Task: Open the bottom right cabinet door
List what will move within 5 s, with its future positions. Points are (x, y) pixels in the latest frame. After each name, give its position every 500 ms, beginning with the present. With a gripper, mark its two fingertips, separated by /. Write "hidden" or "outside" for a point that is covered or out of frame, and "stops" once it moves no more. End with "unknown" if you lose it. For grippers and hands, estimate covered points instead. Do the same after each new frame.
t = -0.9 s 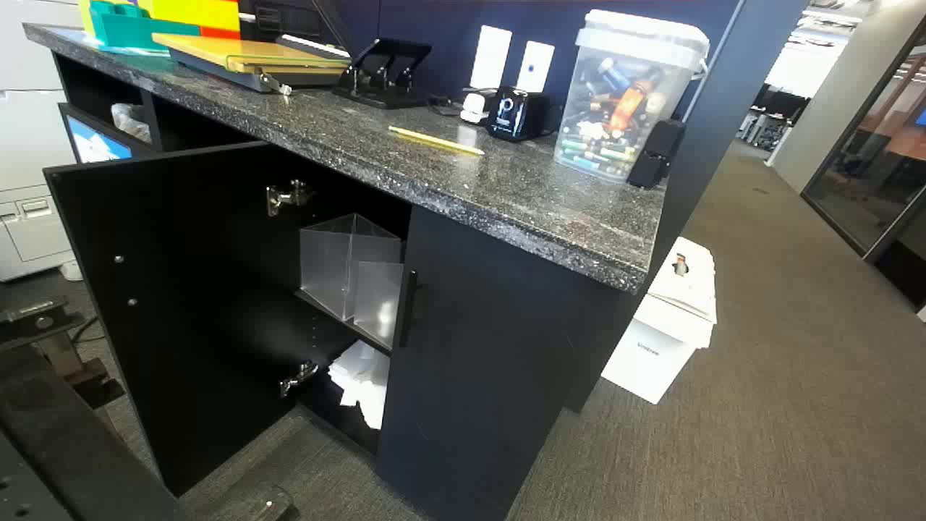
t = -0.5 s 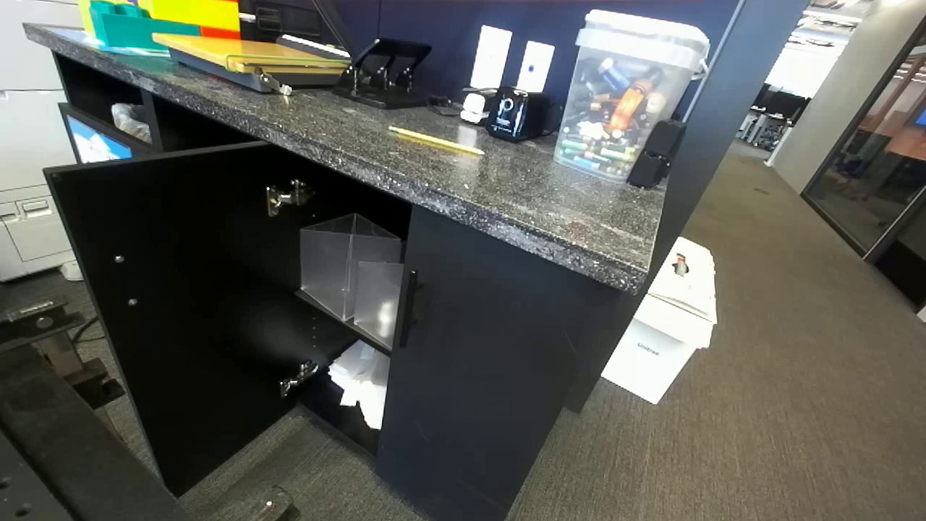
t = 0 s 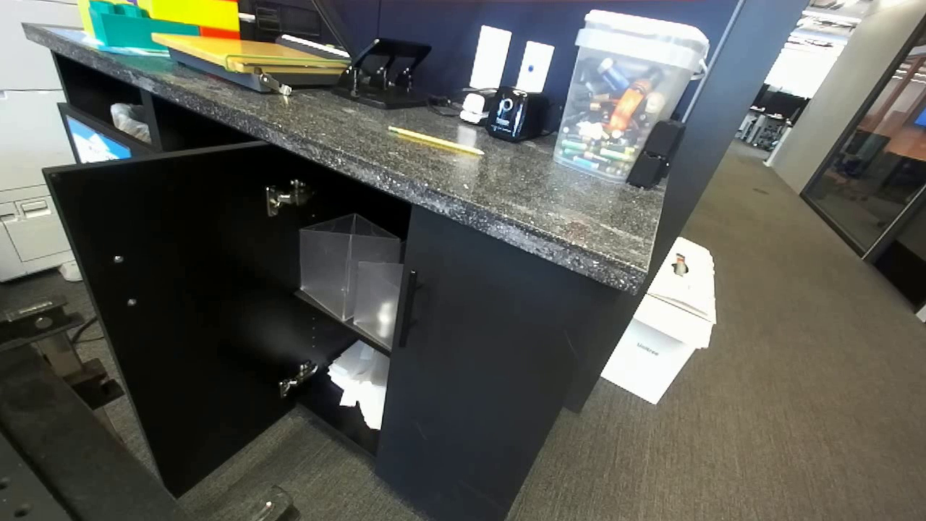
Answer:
black cabinet door with handle: (476, 368) (476, 368) (476, 368) (476, 368) (476, 368) (476, 368) (475, 369) (471, 379) (466, 389) (463, 396) (462, 399)
black two-finger gripper: outside (260, 190)/(327, 204) (324, 253)/(381, 271) (370, 286)/(422, 306) (386, 292)/(437, 314) (388, 294)/(428, 311) (402, 306)/(414, 311) (393, 331)/(405, 336) (383, 355)/(397, 360) (375, 376)/(389, 380) (375, 382)/(389, 386)

